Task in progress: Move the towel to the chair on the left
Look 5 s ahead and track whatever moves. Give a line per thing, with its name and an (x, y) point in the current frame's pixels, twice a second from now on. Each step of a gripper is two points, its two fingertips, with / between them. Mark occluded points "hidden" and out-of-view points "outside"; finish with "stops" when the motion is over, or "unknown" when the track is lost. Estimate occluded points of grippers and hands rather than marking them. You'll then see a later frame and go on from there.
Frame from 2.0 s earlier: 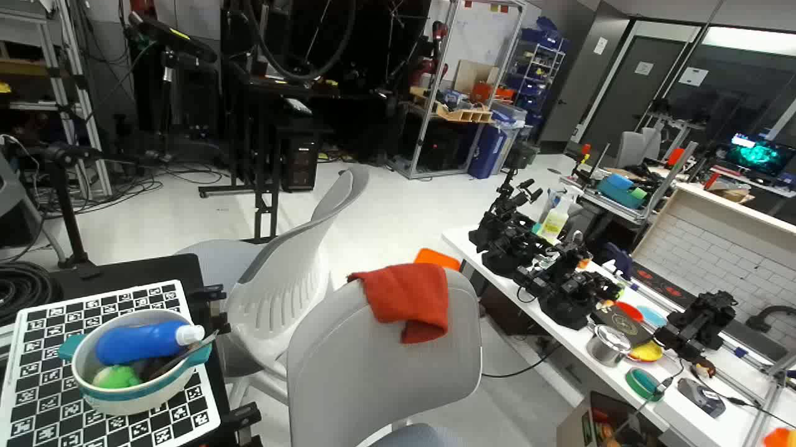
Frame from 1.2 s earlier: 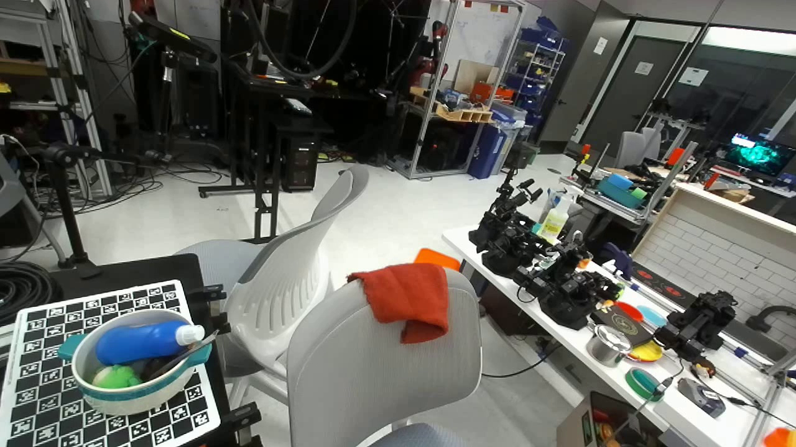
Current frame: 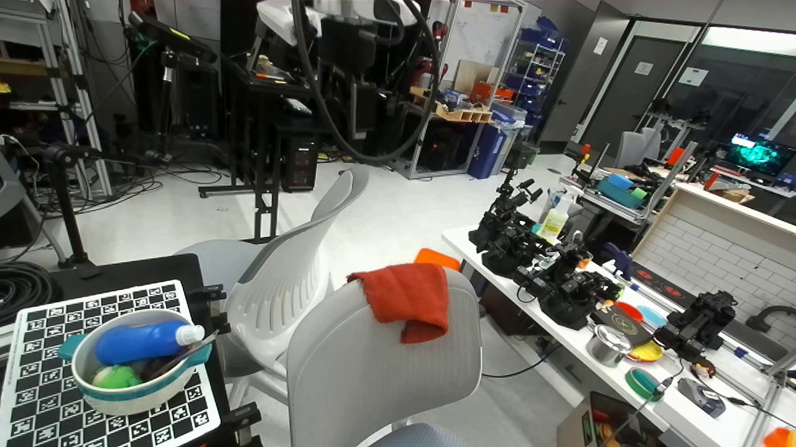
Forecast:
red-orange towel: (405, 298) (405, 298) (405, 298) (405, 298) (405, 298) (410, 295) (394, 284) (384, 248) (398, 205) (393, 177) (369, 183)
gray office chair: (384, 363) (384, 363) (384, 363) (384, 363) (384, 363) (387, 361) (373, 356) (367, 351) stops
gripper: (355, 152)/(334, 130) (388, 208)/(369, 183) (403, 244)/(386, 219) (414, 274)/(397, 248) (409, 293)/(398, 274) (412, 287)/(408, 281) (398, 277)/(395, 273) (404, 219)/(400, 216) (426, 167)/(422, 165) (419, 138)/(414, 136) (386, 143)/(382, 141)

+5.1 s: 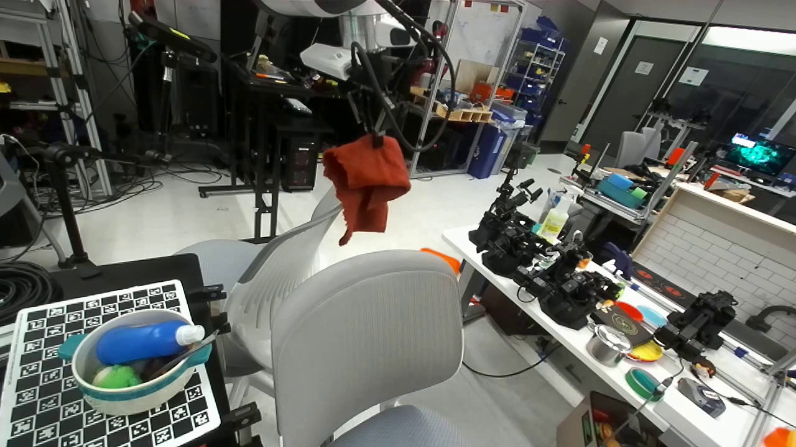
red-orange towel: (366, 184) (361, 190) (356, 196) (352, 201) stops
gripper: (379, 146)/(375, 144) (331, 155)/(327, 154) (332, 154)/(317, 149) (338, 150)/(311, 141) (342, 129)/(316, 120) (344, 95)/(317, 87) (361, 135)/(334, 123) (378, 165)/(352, 151) (375, 174)/(350, 160) (369, 185)/(355, 176) (369, 169)/(367, 168)

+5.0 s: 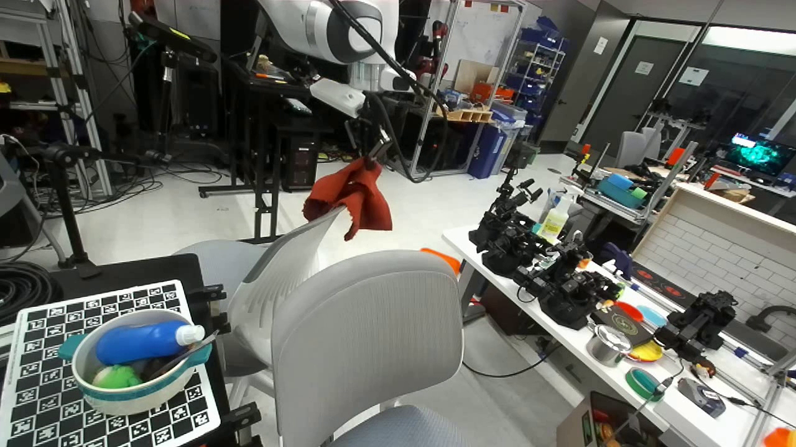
red-orange towel: (350, 197) (351, 180) (386, 148) (388, 163) (390, 177) (382, 192) (373, 207) (370, 218) (379, 238) (384, 281) (369, 306)
gripper: (369, 169)/(367, 168) (380, 131)/(378, 130) (420, 58)/(417, 57) (435, 77)/(432, 76) (421, 114)/(418, 113) (415, 131)/(413, 130) (401, 157)/(399, 156) (402, 174)/(400, 172) (425, 202)/(423, 200) (426, 283)/(424, 279) (417, 287)/(414, 279)

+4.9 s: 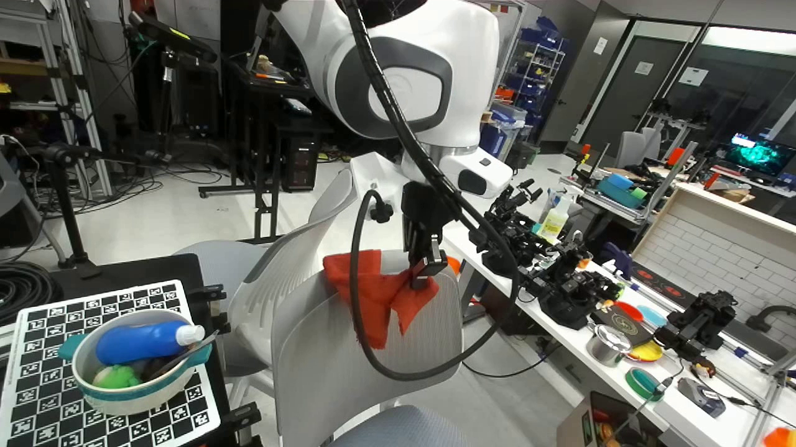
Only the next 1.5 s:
red-orange towel: (376, 292) (353, 340) stops
gripper: (416, 288)/(415, 285) (422, 283)/(412, 262) (410, 232)/(390, 208) (383, 187)/(365, 169)

